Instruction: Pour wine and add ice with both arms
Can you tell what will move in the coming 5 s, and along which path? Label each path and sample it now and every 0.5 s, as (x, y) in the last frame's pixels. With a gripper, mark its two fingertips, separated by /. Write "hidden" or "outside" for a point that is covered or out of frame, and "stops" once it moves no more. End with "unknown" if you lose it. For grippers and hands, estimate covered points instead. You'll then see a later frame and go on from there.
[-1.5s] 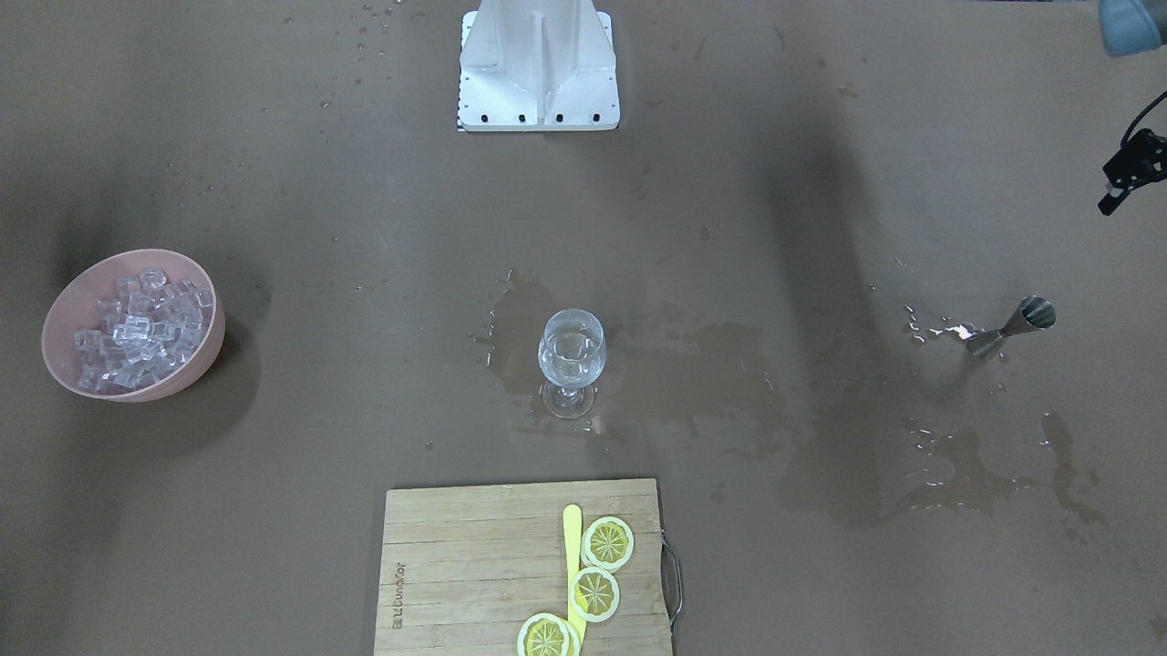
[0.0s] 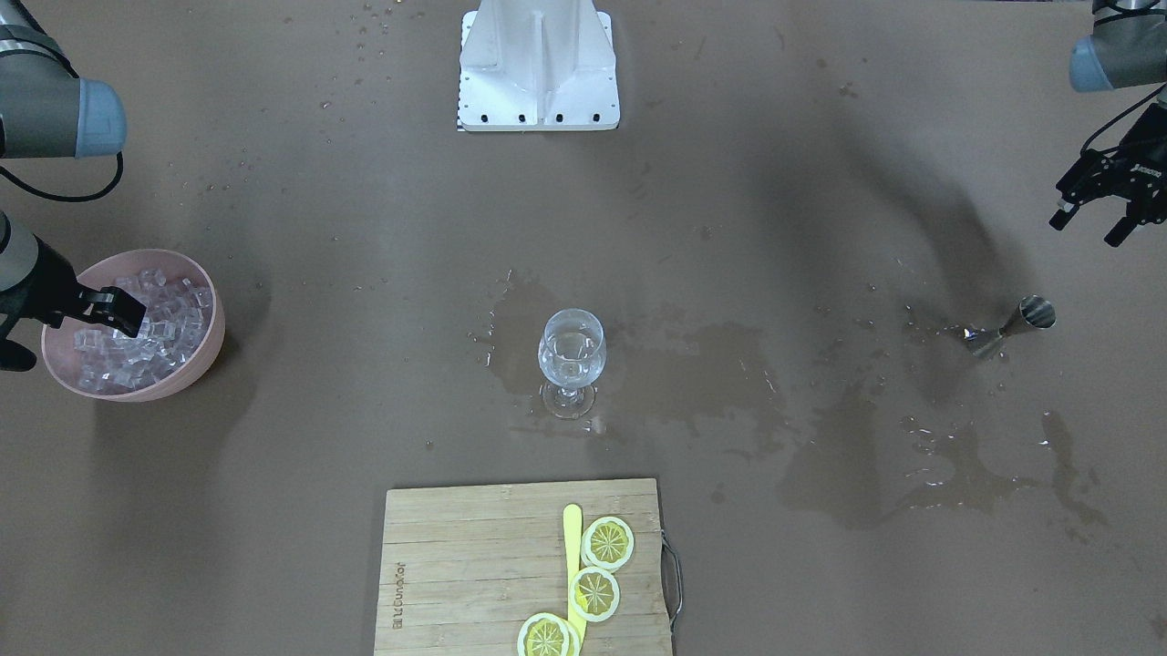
robot's left gripper: (1107, 245)/(1054, 229) (1084, 277)/(1031, 261) (1031, 300)/(981, 285) (1032, 315)/(981, 301) (1040, 324)/(990, 309) (1041, 333)/(989, 317) (1045, 339)/(988, 325) (1024, 338)/(968, 324) (1022, 340)/(972, 328) (1025, 345)/(976, 335) (1025, 351)/(977, 342)
robot's right gripper: (138, 328)/(66, 319) (155, 329)/(89, 319) (172, 325)/(116, 317) (167, 324)/(114, 315) (163, 324)/(114, 316) (156, 327)/(113, 319) (148, 332)/(102, 324) stops

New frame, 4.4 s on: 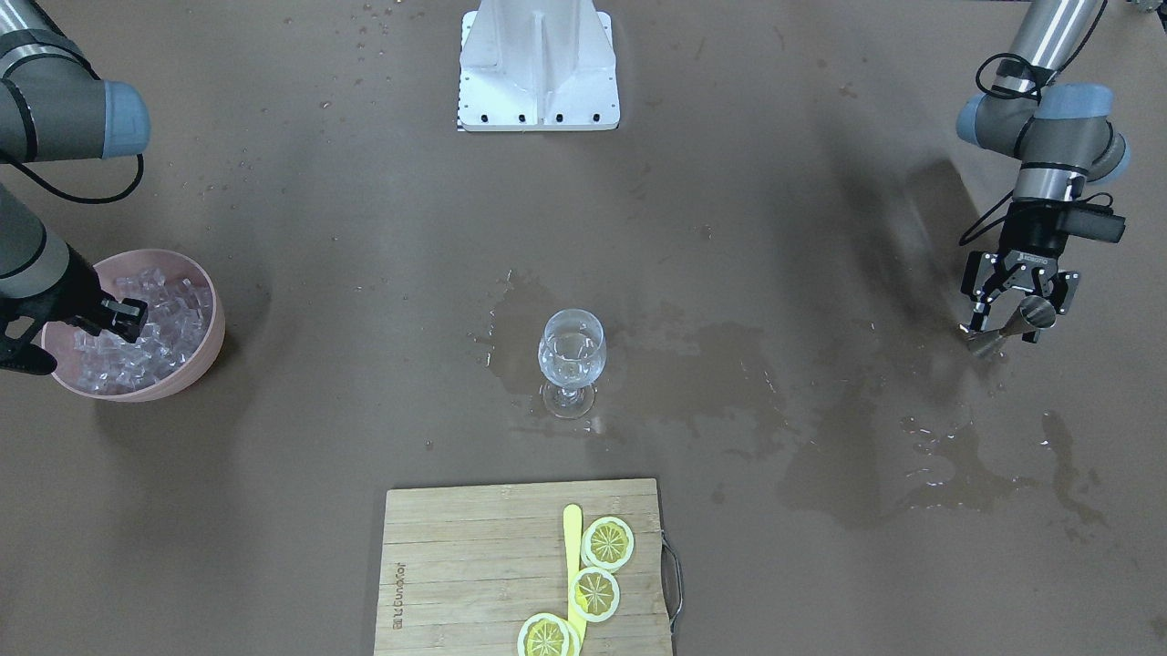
steel jigger: (1012, 326) (1012, 326) (1012, 326) (1012, 326) (1012, 326) (1012, 326) (1008, 324) (999, 320) (976, 325) (953, 332) (926, 340)
clear ice cube: (135, 330) (134, 330) (133, 331) (131, 332) (99, 335) (64, 339) (43, 336) (38, 328) stops
robot's left gripper: (1026, 343)/(977, 333) (1025, 351)/(976, 342) (1022, 353)/(977, 345) (1016, 354)/(983, 348) (1013, 355)/(986, 350) (1007, 354)/(991, 352) (1004, 354)/(990, 351) (987, 349)/(974, 346) (979, 353)/(966, 349) (960, 364)/(945, 360) (913, 378)/(896, 374)
robot's right gripper: (137, 333)/(104, 327) (141, 331)/(107, 325) (140, 329)/(111, 324) (134, 331)/(112, 327) (106, 335)/(84, 331) (72, 337)/(47, 333) (64, 332)/(38, 328) (55, 326)/(30, 322) stops

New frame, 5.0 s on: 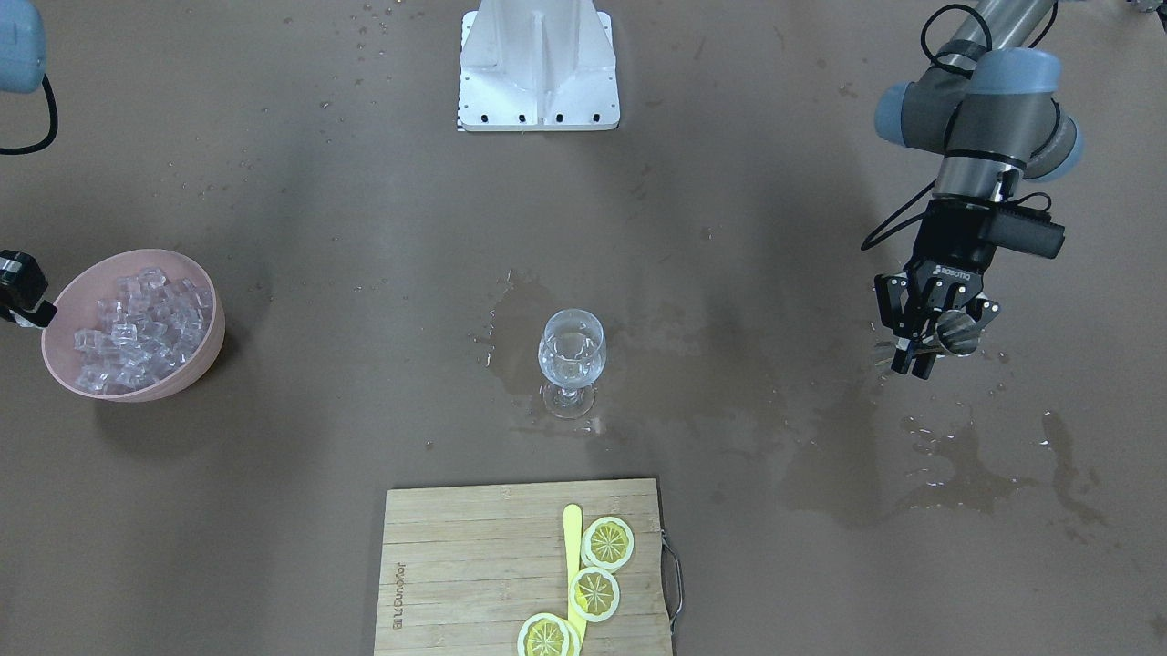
steel jigger: (932, 339) (864, 355) (802, 340) (741, 321) (695, 306) (672, 303) (660, 307) (649, 307) (638, 306) stops
clear ice cube: (38, 321) (45, 317) (49, 317) (52, 317) (54, 316) (59, 315) (67, 315) (92, 312) (127, 307) (160, 302) (188, 296)
robot's left gripper: (918, 377)/(901, 373) (846, 395)/(828, 391) (782, 388)/(765, 383) (728, 366)/(710, 361) (697, 347)/(678, 344) (672, 346)/(654, 342) (670, 349)/(652, 346) (672, 350)/(656, 347) (649, 340)/(635, 337) stops
robot's right gripper: (53, 318)/(28, 314) (59, 315)/(34, 311) (64, 316)/(40, 312) (67, 316)/(42, 313) (69, 314)/(44, 311) (69, 314)/(45, 311) (77, 314)/(52, 311) (114, 313)/(90, 310) (147, 312)/(124, 309) (178, 304)/(155, 302) (218, 291)/(194, 290)

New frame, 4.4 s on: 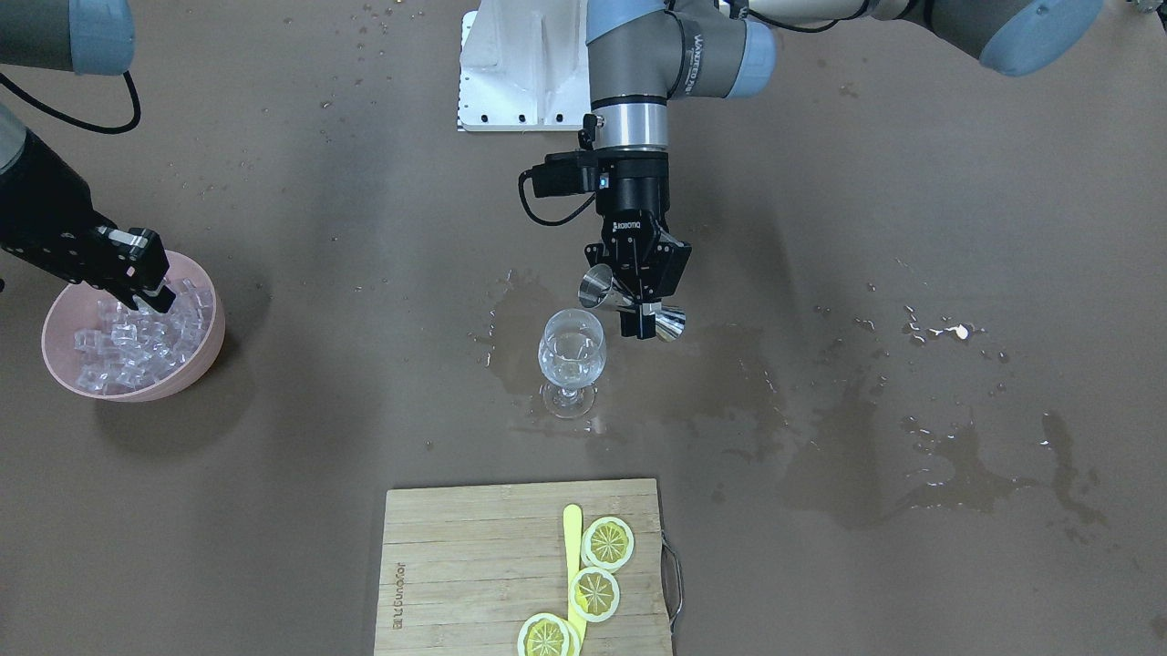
clear ice cube: (155, 302) (183, 297) (211, 292) (222, 291) (219, 293) (215, 296) (213, 297) (213, 297) (230, 294) (246, 291) (274, 295)
robot's left gripper: (645, 339)/(632, 337) (650, 341)/(638, 340) (649, 344)/(639, 343) (656, 348)/(646, 347) (663, 349)/(654, 349) (654, 351)/(647, 351) (651, 351)/(646, 352) (653, 351)/(649, 352) (660, 353)/(660, 353) (658, 351)/(659, 352) (633, 341)/(628, 343)
robot's right gripper: (171, 306)/(148, 304) (209, 293)/(186, 292) (241, 289)/(217, 290) (248, 292)/(223, 292) (254, 295)/(229, 298) (241, 296)/(215, 298) (232, 298)/(206, 300) (232, 299)/(206, 301) (238, 299)/(212, 302) (264, 289)/(238, 293) (287, 293)/(260, 298)

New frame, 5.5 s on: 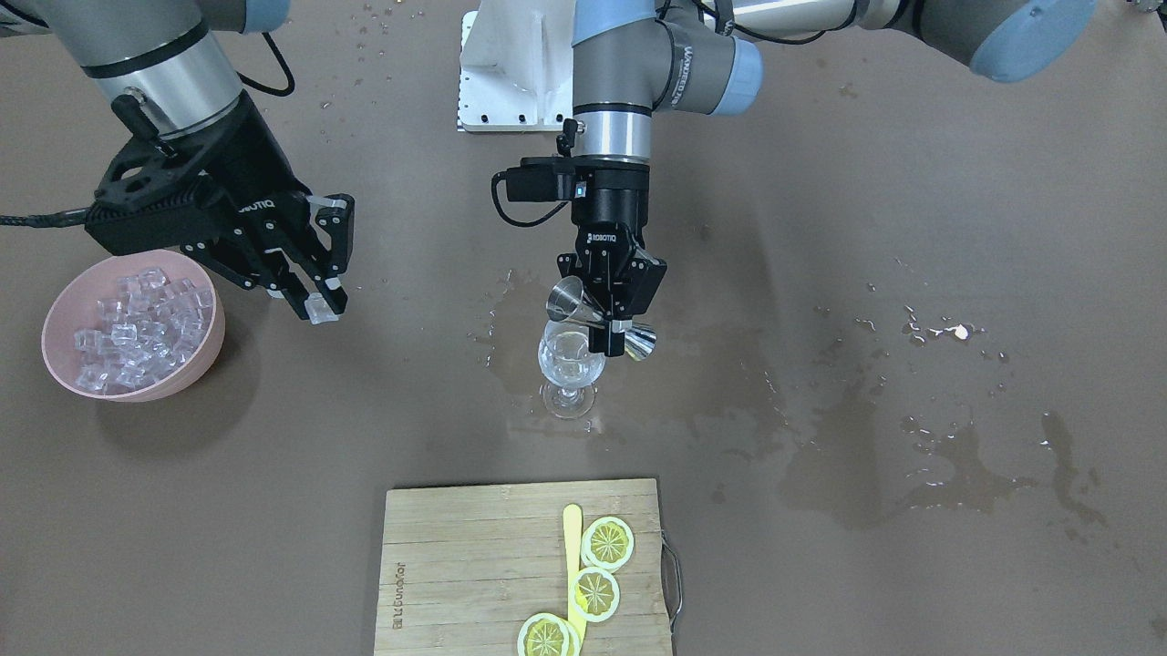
steel jigger: (598, 319) (708, 343) (827, 365) (962, 381) (1050, 386) (1071, 376) (1093, 367) (1096, 368) (1095, 370) (1084, 371) (1077, 373)
clear ice cube: (321, 310) (383, 333) (447, 347) (515, 344) (557, 344) (565, 348) (572, 351) stops
robot's left gripper: (613, 356)/(600, 353) (691, 382)/(674, 376) (844, 416)/(824, 410) (985, 424)/(964, 421) (1049, 427)/(1031, 423) (1073, 401)/(1057, 398) (1084, 396)/(1068, 393) (1090, 397)/(1075, 395) (1084, 398)/(1069, 396) (1073, 398)/(1058, 396) (1071, 398)/(1055, 396)
robot's right gripper: (344, 312)/(317, 316) (391, 329)/(364, 333) (472, 358)/(445, 363) (547, 362)/(520, 367) (577, 340)/(552, 344) (584, 333)/(560, 337) (588, 331)/(554, 337) (574, 343)/(531, 349) (387, 358)/(334, 366) (119, 373)/(51, 384) outside

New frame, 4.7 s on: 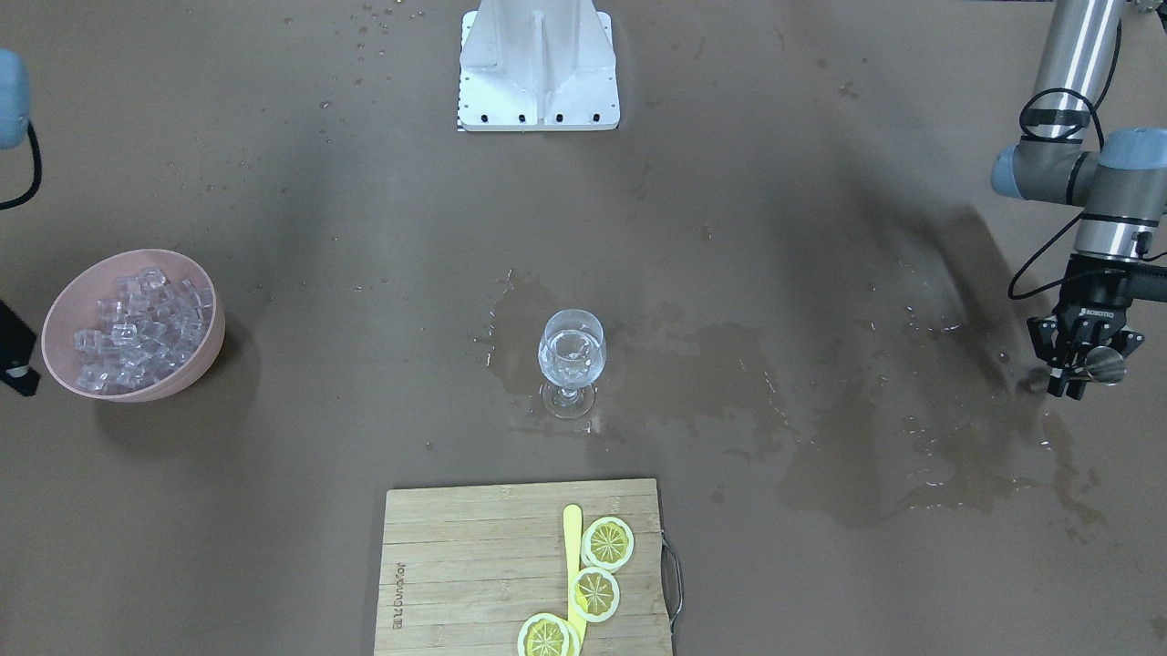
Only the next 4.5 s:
robot's left gripper: (1072, 398)/(1056, 396) (1070, 398)/(1055, 396) (1074, 399)/(1051, 395) (1078, 399)/(1046, 394) (1080, 375)/(1015, 360) (1149, 336)/(1081, 321) outside/(1158, 311) outside outside outside
robot's right gripper: (42, 387)/outside outside outside outside outside outside outside outside stops

